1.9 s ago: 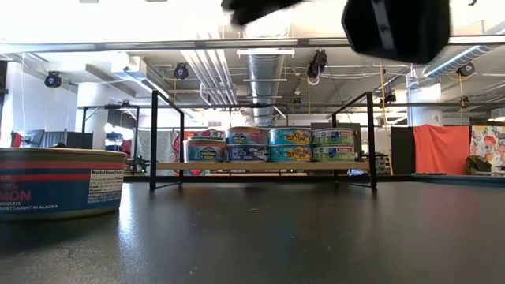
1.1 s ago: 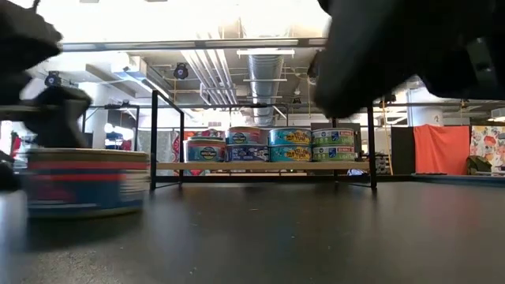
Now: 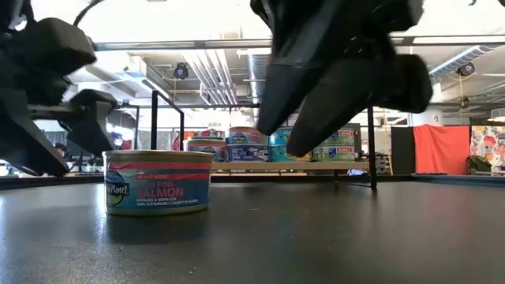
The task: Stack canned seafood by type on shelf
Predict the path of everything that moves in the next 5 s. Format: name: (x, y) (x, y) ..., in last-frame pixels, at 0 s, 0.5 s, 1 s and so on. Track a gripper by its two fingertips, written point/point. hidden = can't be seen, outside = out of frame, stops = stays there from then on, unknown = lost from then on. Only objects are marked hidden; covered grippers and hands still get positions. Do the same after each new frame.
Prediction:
blue and pink salmon can: (158, 183) (168, 183) (179, 182) (192, 179) (205, 174) (219, 170) (229, 163) (235, 158) (243, 145) (252, 108) (252, 67)
left gripper: (66, 174)/(115, 158) (96, 185)/(142, 161) (127, 197)/(170, 164) (152, 196)/(187, 162) (176, 192)/(203, 160) (200, 188)/(218, 158) (218, 181)/(229, 154) (230, 175)/(233, 151) (248, 153)/(227, 147) (270, 103)/(225, 125) (277, 54)/(237, 85)
right gripper: (264, 133)/(294, 155) (249, 149)/(280, 164) (235, 166)/(267, 173) (236, 171)/(268, 179) (240, 175)/(273, 184) (244, 178)/(278, 189) (248, 185)/(280, 193) (249, 189)/(281, 195) (279, 155)/(306, 162) (324, 85)/(335, 81) (318, 33)/(314, 5)

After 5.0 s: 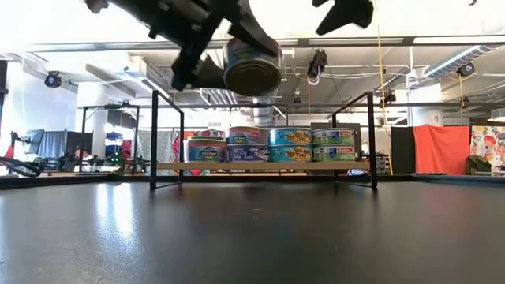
blue and pink salmon can: (252, 67) (244, 43) (216, 68) (209, 91) (208, 114) (210, 121) (212, 122) (212, 124) (211, 125) stops
left gripper: (277, 54)/(237, 85) (264, 29)/(229, 64) (234, 60)/(202, 80) (219, 90)/(198, 96) (216, 119)/(202, 117) (219, 128)/(204, 123) (220, 129)/(205, 123) (219, 130)/(205, 123) (217, 130)/(203, 123) stops
right gripper: (318, 33)/(314, 5) (297, 17)/(301, 17) (269, 30)/(271, 13) (244, 47)/(244, 38) (226, 82)/(228, 80) (214, 96)/(216, 94) (202, 100)/(204, 98) (198, 108)/(200, 105) (199, 108)/(201, 106) (200, 109)/(203, 106) (229, 82)/(232, 80)

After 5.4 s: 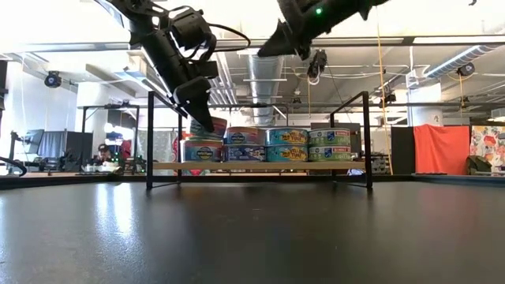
blue and pink salmon can: (207, 127) (208, 125) (202, 124) (195, 125) (196, 127) (196, 128) (194, 129) (192, 130) (194, 130) (197, 131) (200, 132)
teal and pink Wild Planet can: (201, 151) (201, 151) (196, 151) (194, 151) (193, 151) (190, 151) (187, 151) (183, 151) (179, 151) (175, 151) (171, 151)
black-framed wooden shelf with cans: (259, 150) (259, 150) (253, 150) (252, 150) (252, 150) (251, 150) (250, 150) (249, 150) (246, 150) (242, 150) (237, 150)
left gripper: (213, 132)/(200, 124) (215, 129)/(201, 123) (208, 129)/(194, 122) (200, 129)/(188, 122) (201, 132)/(189, 124) (199, 133)/(187, 125) (196, 133)/(186, 125) (194, 133)/(184, 125) (188, 128)/(178, 121) (182, 119)/(170, 115) (175, 110)/(162, 108)
right gripper: (258, 54)/(260, 53) (220, 97)/(223, 95) (200, 106)/(203, 103) (196, 102)/(198, 99) (195, 110)/(198, 108) (195, 113)/(197, 111) (194, 114)/(196, 112) (192, 116)/(195, 113) (192, 113)/(194, 110) (191, 107)/(193, 105) (191, 102)/(193, 99)

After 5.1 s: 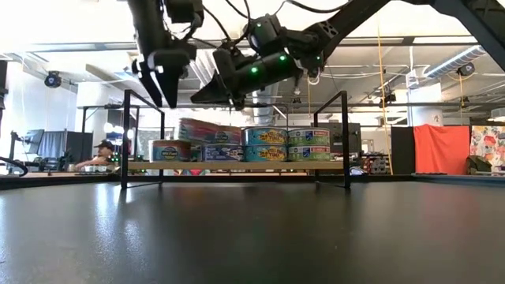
blue and pink salmon can: (200, 132) (175, 156) (152, 175) stops
teal and pink Wild Planet can: (170, 151) (170, 151) (170, 151) (170, 151) (170, 151) (170, 151) (170, 151) (180, 151) stops
left gripper: (173, 108)/(160, 106) (169, 75)/(155, 80) (130, 79)/(127, 90) (157, 92)/(147, 98) (192, 107)/(175, 106) (180, 127)/(178, 125) (170, 143)/(169, 140) (182, 141)/(180, 139) (189, 127)/(187, 125) (191, 124)/(189, 122) (187, 129)/(186, 128)
right gripper: (191, 100)/(193, 98) (213, 98)/(215, 96) (234, 76)/(236, 74) (252, 44)/(254, 42) (270, 13)/(271, 10) (280, 12)/(282, 9) (279, 12)/(281, 9) (279, 10)/(281, 8) stops

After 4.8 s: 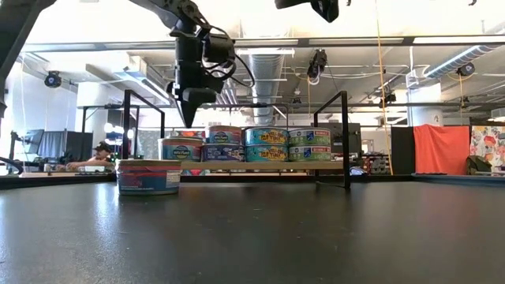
left gripper: (189, 129)/(188, 127) (185, 130)/(183, 129) (176, 139)/(175, 136) (175, 139)/(174, 136) (174, 139)/(174, 136) (176, 137)/(175, 135) (182, 104)/(180, 103) (191, 28)/(187, 28) outside (114, 73)/(156, 41) (117, 122)/(163, 109)

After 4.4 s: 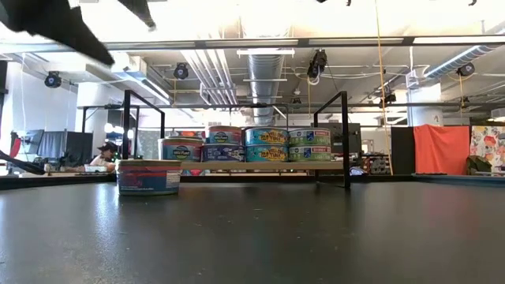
blue and pink salmon can: (149, 177) (149, 177) (149, 177) (152, 177) (161, 177) (171, 178) (178, 178) stops
left gripper: (113, 63)/(155, 28) (116, 112)/(161, 96) (125, 156)/(162, 153) (151, 171)/(149, 163) (154, 162)/(169, 157) (156, 153)/(184, 145) (157, 148)/(190, 133) outside (23, 80)/(19, 80) (54, 75)/(50, 76) (75, 79)/(70, 82)
right gripper: outside outside outside outside outside outside outside (239, 23)/(243, 28) (283, 77)/(297, 84) (309, 100)/(327, 109) (316, 107)/(333, 115)

